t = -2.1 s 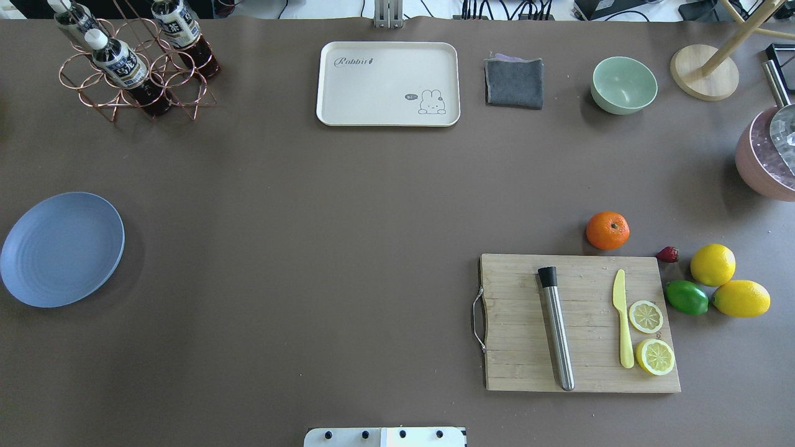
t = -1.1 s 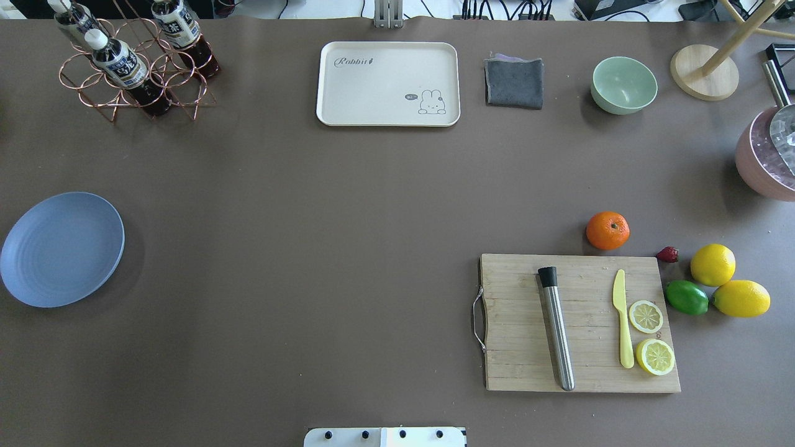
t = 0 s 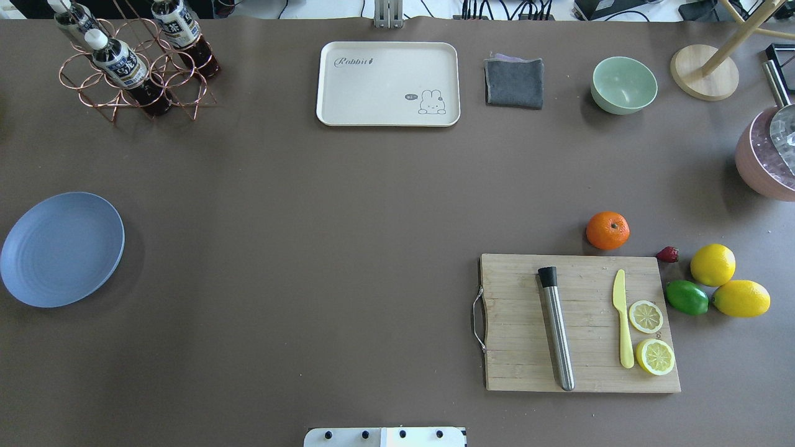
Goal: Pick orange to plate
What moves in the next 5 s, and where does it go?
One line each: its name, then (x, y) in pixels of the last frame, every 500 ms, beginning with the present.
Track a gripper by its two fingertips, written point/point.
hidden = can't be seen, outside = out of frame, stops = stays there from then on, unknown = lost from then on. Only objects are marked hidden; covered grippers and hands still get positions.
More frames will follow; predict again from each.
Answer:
blue plate: (62, 250) (62, 250) (62, 250) (62, 250) (62, 250) (62, 250) (85, 241) (132, 225) (190, 217) (274, 229) (359, 242)
robot's left gripper: outside outside outside outside outside/(18, 240) (5, 236)/(34, 241) (25, 239)/(33, 240) (54, 226)/(55, 226) (159, 221)/(161, 221) (290, 243)/(292, 242) (334, 260)/(336, 259)
robot's right gripper: outside outside outside outside outside outside outside (794, 155)/outside (708, 147)/(752, 138) (632, 183)/(677, 171) (605, 211)/(647, 196)

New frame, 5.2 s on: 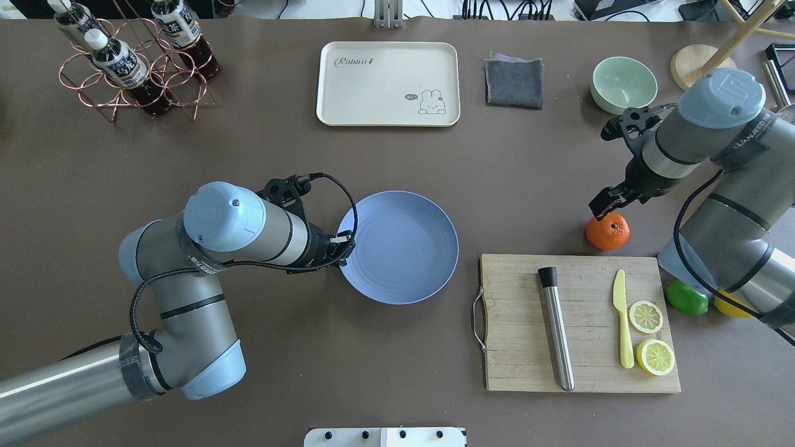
orange: (607, 230) (607, 230) (607, 230) (585, 224) (542, 213) (476, 217) (406, 252) (399, 262) stops
robot's left gripper: (342, 262)/(344, 261) (344, 264)/(346, 263) (345, 266)/(347, 265) (339, 272)/(354, 266) (316, 261)/(353, 245) (231, 216)/(268, 204) (166, 196)/(204, 186) (159, 193)/(198, 183) (157, 193)/(197, 183) (116, 176)/(155, 165) outside/(11, 166)
robot's right gripper: (598, 215)/(638, 199) (587, 218)/(627, 205) (583, 227)/(623, 216) (584, 230)/(622, 220) (564, 216)/(597, 209) (457, 208)/(494, 204) (381, 247)/(418, 245) (380, 259)/(416, 256) (379, 256)/(420, 253) (410, 212)/(457, 211) (586, 158)/(631, 150)

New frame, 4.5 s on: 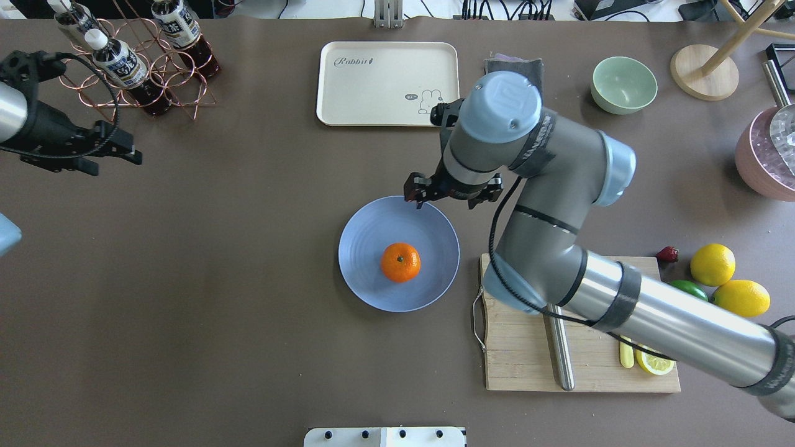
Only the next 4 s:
robot's left gripper: (104, 173)/(144, 164) outside outside outside outside outside stops
robot's right gripper: (420, 205)/(468, 204) (603, 156)/(648, 148) (786, 185)/outside outside stops

